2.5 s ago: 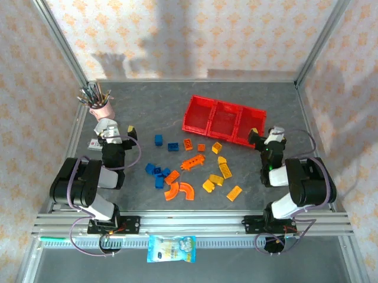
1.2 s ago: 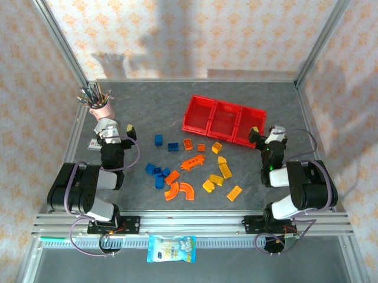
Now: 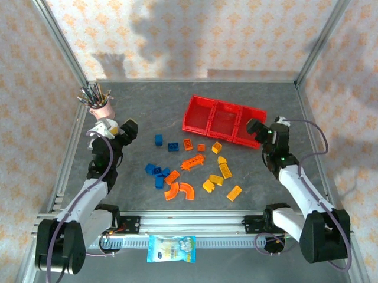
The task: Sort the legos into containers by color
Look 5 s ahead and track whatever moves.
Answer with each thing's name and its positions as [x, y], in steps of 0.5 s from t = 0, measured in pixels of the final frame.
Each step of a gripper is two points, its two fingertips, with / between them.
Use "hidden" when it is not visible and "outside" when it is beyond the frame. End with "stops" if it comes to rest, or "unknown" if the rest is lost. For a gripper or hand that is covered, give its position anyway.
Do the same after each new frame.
yellow curved lego brick: [217, 147] [217, 147] [217, 147] hidden hidden hidden hidden hidden [202, 111] stops
robot's left gripper: [116, 128]/[131, 119] [148, 136]/[163, 132] [162, 138]/[177, 134] [160, 136]/[176, 131] [159, 137]/[175, 132] [158, 136]/[175, 131] [146, 125]/[163, 118] [147, 119]/[164, 113] [147, 119]/[165, 113] [147, 118]/[165, 112] [159, 131]/[175, 126]
robot's right gripper: [253, 122]/[269, 133] [225, 137]/[244, 142] [210, 142]/[229, 143] [206, 145]/[222, 144] [208, 146]/[217, 145] [210, 144]/[215, 143] [198, 112]/[203, 112] [199, 103]/[204, 104] [197, 101]/[204, 103] [198, 100]/[208, 102] [212, 124]/[225, 126]

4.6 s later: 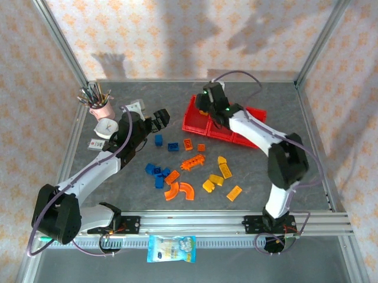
small yellow lego brick: [221, 160] [221, 160] [221, 160] hidden hidden hidden hidden hidden hidden hidden [197, 115]
robot's left gripper: [148, 117]/[165, 111] [161, 135]/[177, 131] [165, 141]/[181, 136] [165, 141]/[180, 135] [165, 141]/[180, 135] [163, 140]/[178, 134] [152, 131]/[169, 126] [147, 122]/[164, 116] [148, 123]/[166, 118] [149, 121]/[166, 116] [163, 133]/[179, 130]
robot's right gripper: [200, 100]/[210, 102] [214, 132]/[228, 134] [216, 150]/[230, 152] [213, 156]/[224, 156] [217, 158]/[224, 159] [215, 151]/[221, 152] [202, 124]/[208, 125] [196, 108]/[201, 108] [194, 105]/[201, 105] [198, 105]/[207, 105] [212, 131]/[225, 132]

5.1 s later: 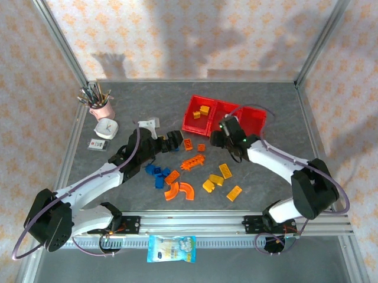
long yellow lego brick: [225, 171] [225, 171] [225, 171] [226, 172] [216, 152] [207, 133] [198, 117] [195, 118] [198, 122] stops
robot's left gripper: [164, 136]/[180, 133] [167, 145]/[182, 140] [166, 144]/[181, 139] [166, 145]/[182, 140] [166, 145]/[182, 140] [157, 133]/[173, 128] [149, 127]/[165, 120] [150, 127]/[166, 121] [151, 126]/[167, 120] [164, 138]/[180, 135] [166, 149]/[181, 144]
robot's right gripper: [214, 137]/[227, 138] [218, 157]/[231, 159] [217, 166]/[228, 167] [220, 167]/[229, 168] [221, 159]/[227, 160] [202, 125]/[208, 125] [196, 110]/[202, 111] [192, 108]/[200, 109] [198, 107]/[208, 108] [207, 141]/[219, 140] [213, 165]/[227, 165]

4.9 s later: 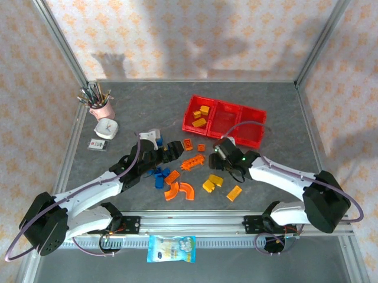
yellow arch lego brick: [216, 180] [216, 180] [216, 180] hidden hidden hidden hidden hidden hidden [195, 117] [195, 117]
robot's left gripper: [166, 148]/[181, 144] [166, 150]/[182, 145] [166, 149]/[182, 145] [166, 150]/[182, 145] [166, 149]/[182, 145] [165, 148]/[182, 144] [153, 139]/[169, 133] [149, 133]/[165, 126] [148, 133]/[165, 126] [149, 131]/[165, 125] [157, 142]/[173, 137]
robot's right gripper: [213, 160]/[227, 160] [211, 171]/[226, 174] [209, 173]/[225, 177] [211, 177]/[226, 182] [212, 177]/[224, 181] [208, 171]/[220, 174] [203, 136]/[216, 139] [192, 114]/[204, 114] [190, 109]/[204, 109] [195, 114]/[211, 114] [200, 144]/[217, 142]

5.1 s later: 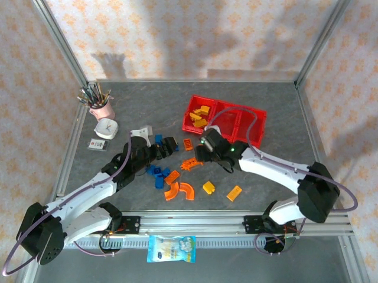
yellow rounded lego brick: [209, 187] [209, 187] [209, 187] hidden hidden hidden [195, 119] [192, 121] stops
robot's left gripper: [158, 145]/[174, 140] [158, 154]/[173, 148] [158, 155]/[173, 149] [158, 156]/[174, 150] [158, 155]/[174, 149] [154, 140]/[171, 134] [149, 138]/[166, 132] [151, 138]/[168, 131] [161, 142]/[178, 138] [171, 151]/[187, 148] [174, 154]/[190, 151]
robot's right gripper: [200, 151]/[217, 148] [198, 182]/[214, 176] [201, 186]/[215, 182] [205, 185]/[213, 183] [202, 169]/[208, 168] [199, 121]/[205, 122] [195, 110]/[202, 111] [195, 109]/[206, 110] [213, 125]/[227, 127] [225, 165]/[242, 169] [227, 185]/[243, 191]

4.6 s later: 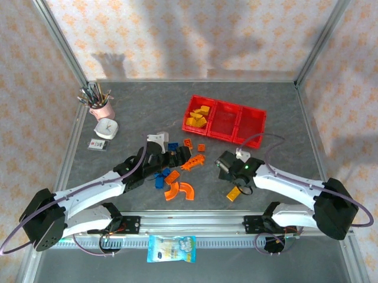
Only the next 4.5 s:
flat yellow lego brick: [234, 193] [234, 193] [234, 193] [229, 187] [221, 171] [211, 148] [201, 124] [197, 115] stops
robot's left gripper: [173, 152]/[189, 150] [174, 154]/[190, 151] [173, 153]/[190, 150] [173, 154]/[190, 151] [169, 147]/[186, 144] [155, 134]/[173, 129] [153, 132]/[170, 126] [153, 134]/[170, 129] [148, 139]/[164, 134] [146, 141]/[162, 135]
robot's right gripper: [226, 173]/[243, 177] [226, 185]/[241, 191] [228, 187]/[238, 191] [228, 185]/[233, 187] [220, 154]/[225, 156] [203, 112]/[208, 112] [195, 103]/[206, 104] [192, 120]/[205, 120] [180, 141]/[194, 139] [183, 140]/[192, 139]

